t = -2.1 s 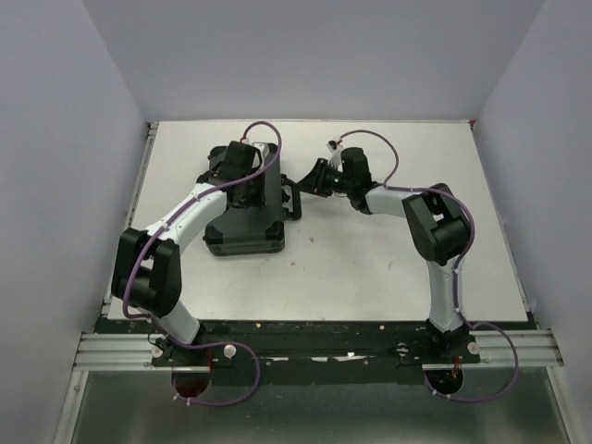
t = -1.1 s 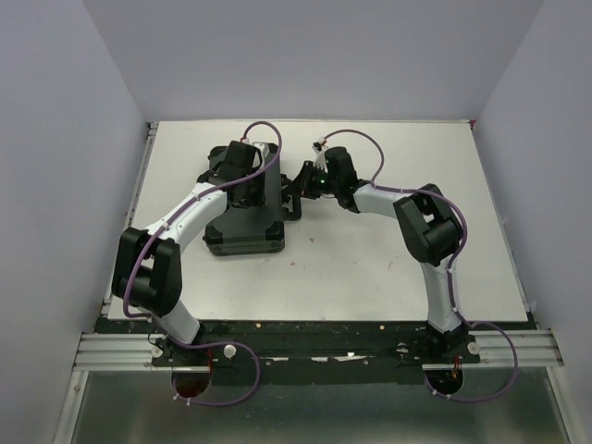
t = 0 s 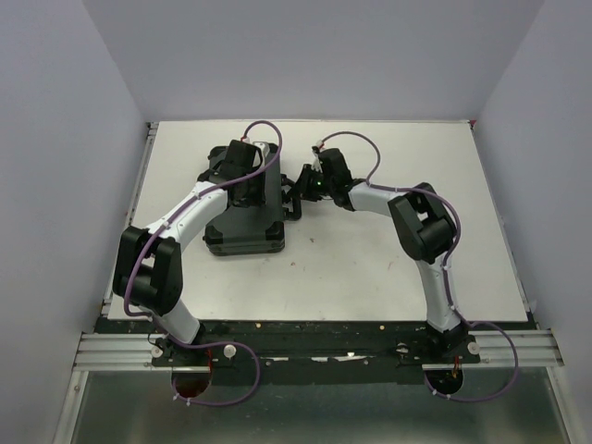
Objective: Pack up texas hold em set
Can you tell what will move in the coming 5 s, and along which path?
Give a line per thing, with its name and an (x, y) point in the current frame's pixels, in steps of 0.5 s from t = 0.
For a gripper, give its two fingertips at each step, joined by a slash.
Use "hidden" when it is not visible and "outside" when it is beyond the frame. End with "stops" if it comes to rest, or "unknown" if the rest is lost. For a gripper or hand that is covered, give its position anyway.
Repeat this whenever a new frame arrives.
dark grey poker case: (246, 200) (243, 201) (239, 202) (235, 204) stops
robot's left gripper: (262, 201)/(264, 201) (262, 201)/(264, 201) (262, 200)/(264, 200) (213, 185)/(239, 183) (190, 198)/(216, 191) (194, 203)/(214, 197) (196, 201)/(210, 197) stops
robot's right gripper: (287, 195)/(289, 196) (286, 197)/(288, 197) (282, 200)/(283, 200) (277, 209)/(281, 210) (282, 212)/(287, 213) (279, 208)/(281, 209) stops

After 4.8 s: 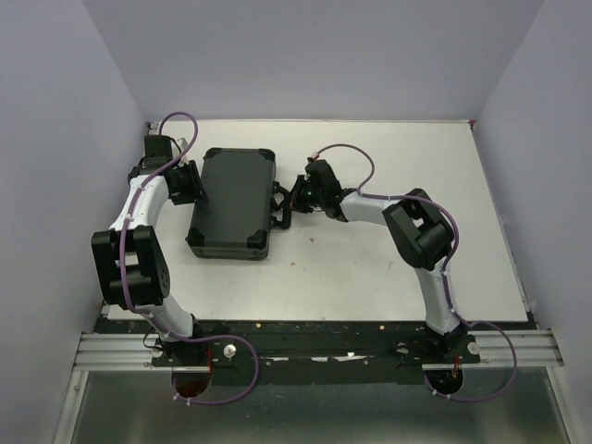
robot's right gripper: (280, 207)/(280, 207) (279, 207)/(279, 207) (279, 208)/(279, 208) (276, 209)/(276, 209) (269, 221)/(269, 221) (276, 217)/(276, 217) (275, 208)/(275, 208) (276, 212)/(276, 212) (279, 207)/(279, 207) stops

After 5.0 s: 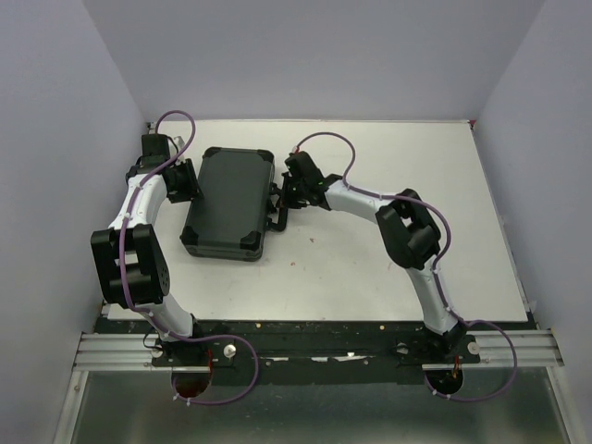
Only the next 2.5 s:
robot's left gripper: (193, 197)/(203, 194) (193, 197)/(203, 194) (193, 198)/(203, 195) (194, 198)/(207, 194) (184, 190)/(211, 184) (173, 198)/(206, 197)
robot's right gripper: (277, 206)/(277, 206) (276, 207)/(276, 207) (276, 211)/(276, 211) (278, 215)/(278, 215) (294, 228)/(302, 229) (375, 198)/(393, 203)

